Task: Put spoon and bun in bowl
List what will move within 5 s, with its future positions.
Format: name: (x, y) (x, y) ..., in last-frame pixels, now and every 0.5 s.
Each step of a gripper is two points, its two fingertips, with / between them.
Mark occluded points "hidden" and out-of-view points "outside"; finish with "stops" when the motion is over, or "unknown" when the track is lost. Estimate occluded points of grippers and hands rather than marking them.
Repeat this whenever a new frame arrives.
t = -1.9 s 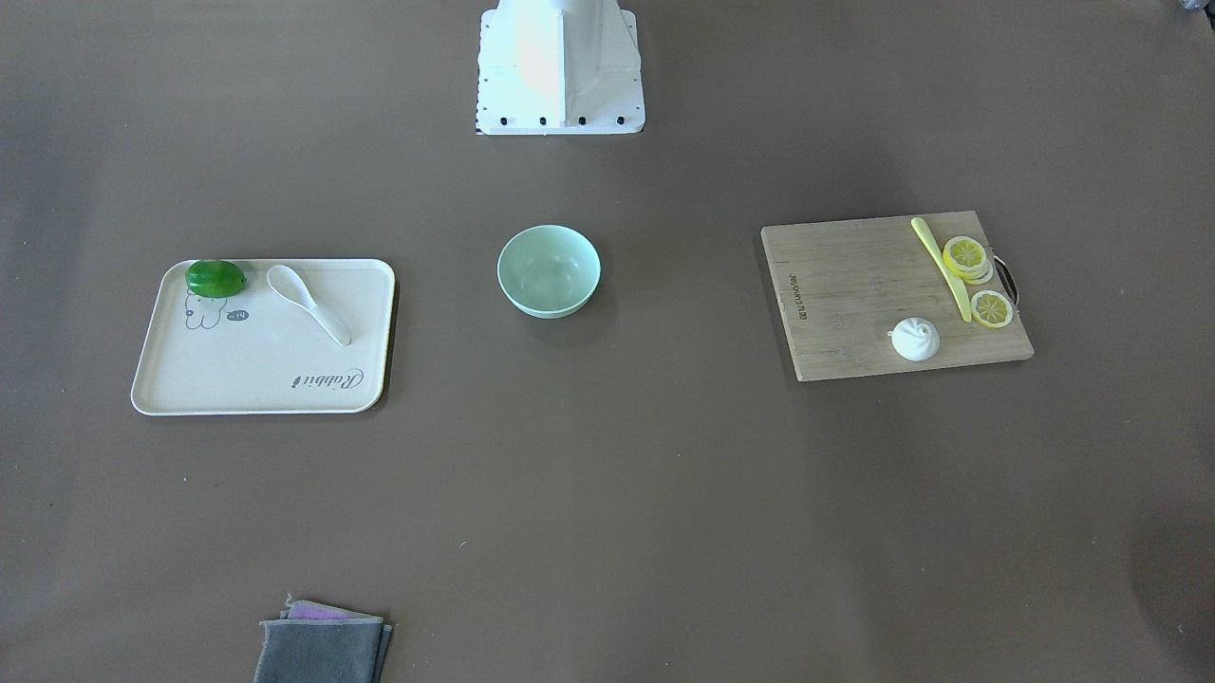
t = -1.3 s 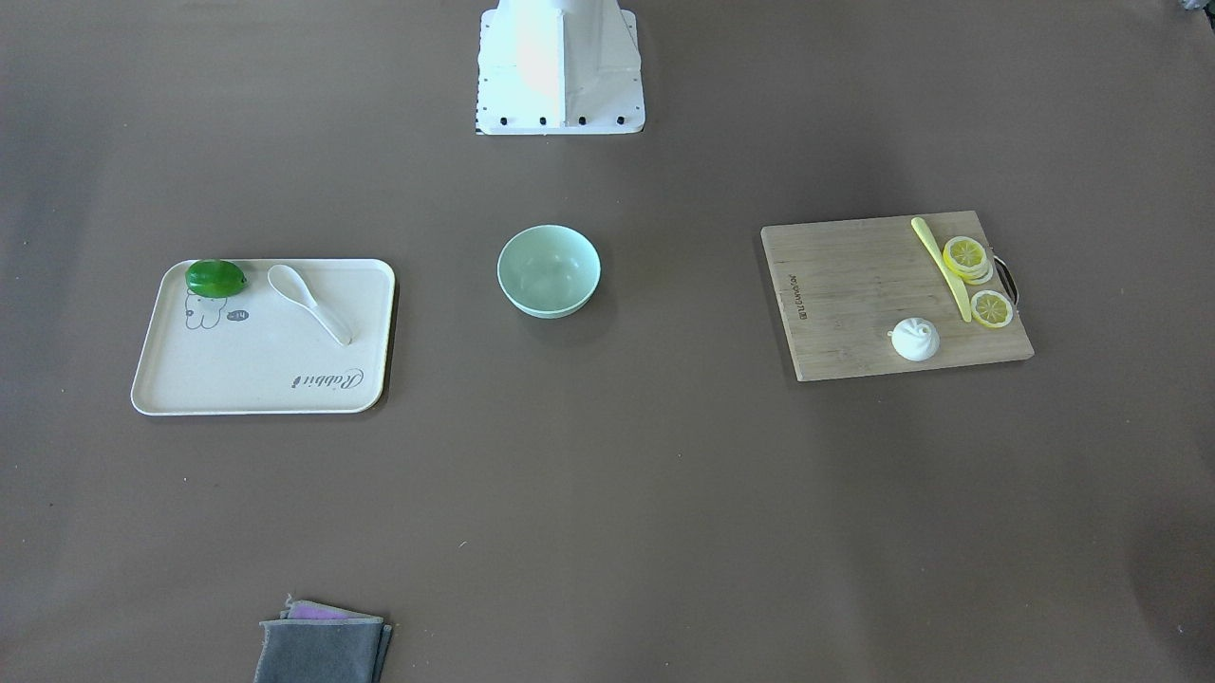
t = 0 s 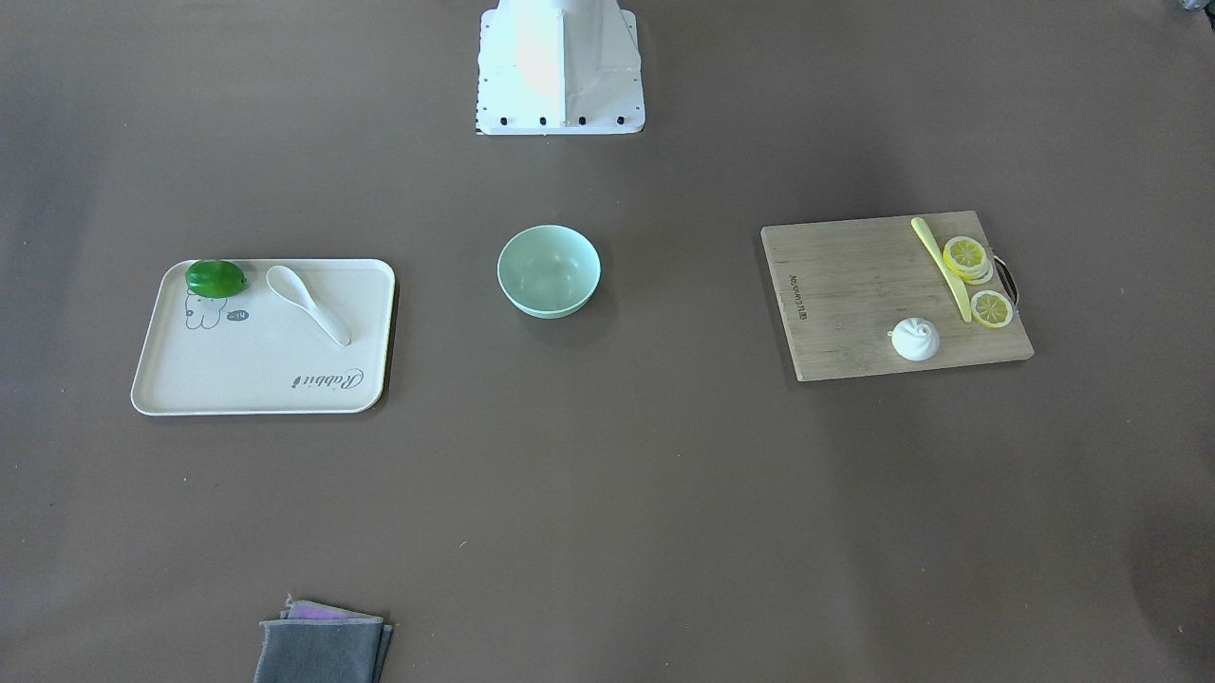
robot's left gripper: outside outside outside outside outside outside outside/(1184, 285) outside/(1146, 287) stops
robot's right gripper: outside outside outside outside outside outside (96, 294)/(16, 337) (250, 292)/(187, 340) (309, 294)/(251, 338) (336, 295)/(279, 336) (340, 304)/(303, 329)

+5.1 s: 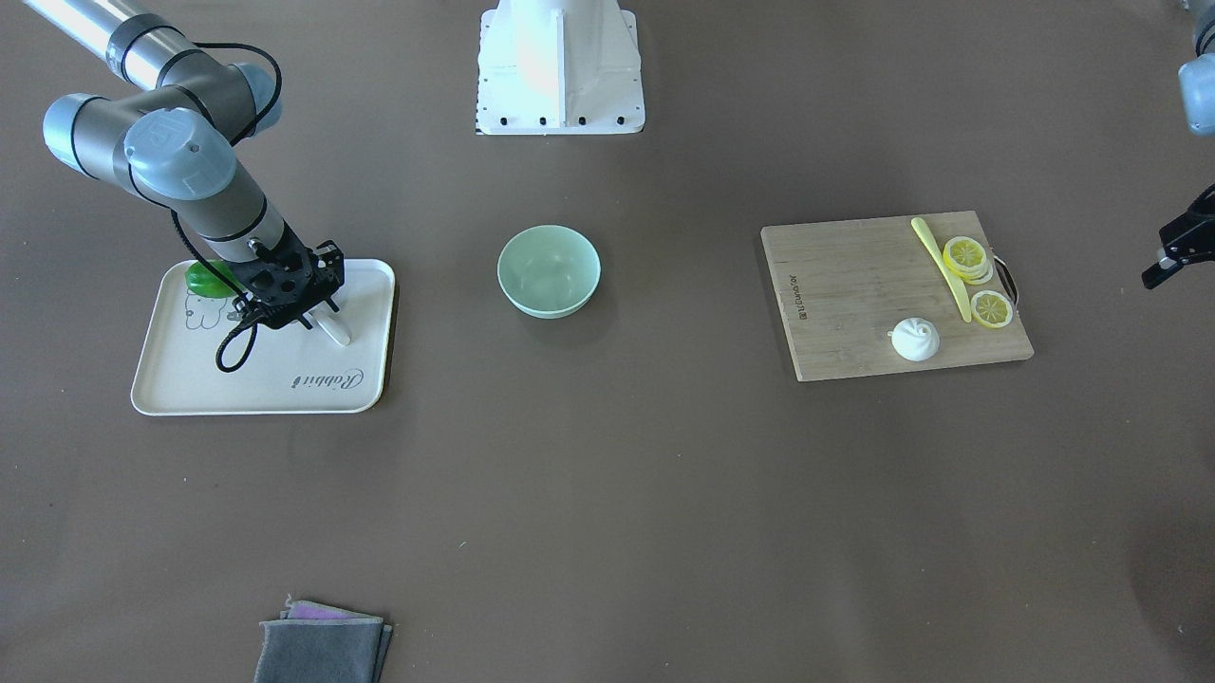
white spoon: (306, 302) (308, 308) (323, 313) (370, 306) (418, 300) (449, 286) (469, 280) (487, 274) (517, 265) (545, 259) (548, 277)
white bun: (915, 338) (915, 338) (915, 338) (915, 338) (915, 338) (915, 338) (902, 325) (887, 311) (863, 310) (840, 312) (837, 314)
robot's left gripper: outside/(1145, 289) outside/(1145, 290) (1199, 329)/(1125, 294) (1104, 334)/(1036, 297) (986, 343)/(925, 313) (952, 359)/(894, 330) (933, 354)/(896, 336) (898, 324)/(882, 316) (853, 313)/(840, 306) (846, 319)/(837, 316) (844, 323)/(835, 319)
robot's right gripper: (337, 309)/(311, 326) (334, 315)/(324, 322) (327, 337)/(315, 343) (368, 339)/(355, 343) (430, 323)/(417, 326) (463, 310)/(450, 313) (471, 307)/(458, 309) (496, 298)/(484, 300) (530, 284)/(519, 286) (561, 279)/(549, 280) (569, 291)/(557, 292)

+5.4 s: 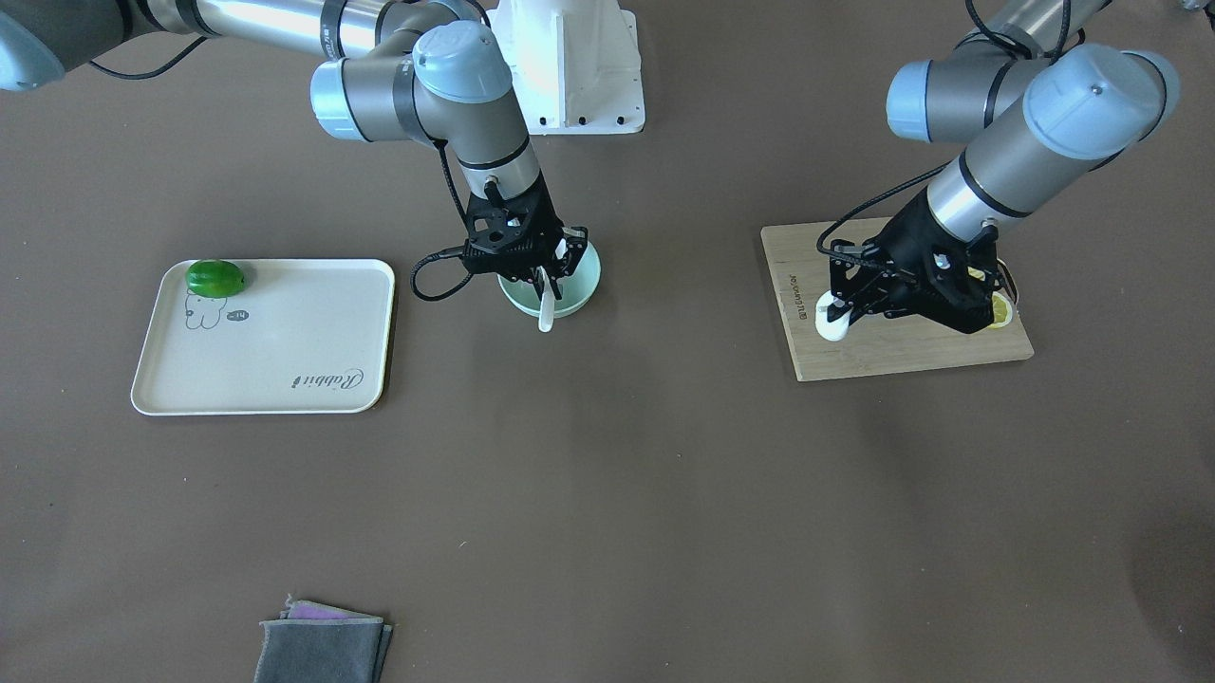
white bun: (833, 317) (779, 307) (664, 279) (579, 258) (559, 254) (563, 267) (567, 279) stops
robot's left gripper: (838, 324)/(829, 320) (792, 317)/(783, 313) (652, 280)/(643, 278) (575, 263)/(567, 260) (571, 259)/(528, 247) (577, 255)/(513, 237) (592, 267)/(526, 251) (752, 298)/(680, 277) (1090, 328)/(1002, 315) outside outside
robot's right gripper: (561, 299)/(548, 301) (562, 308)/(502, 313) (440, 320)/(366, 333) (315, 330)/(238, 351) (291, 335)/(212, 356) (237, 349)/(153, 373) (149, 345)/(56, 368) (29, 320)/outside outside outside outside

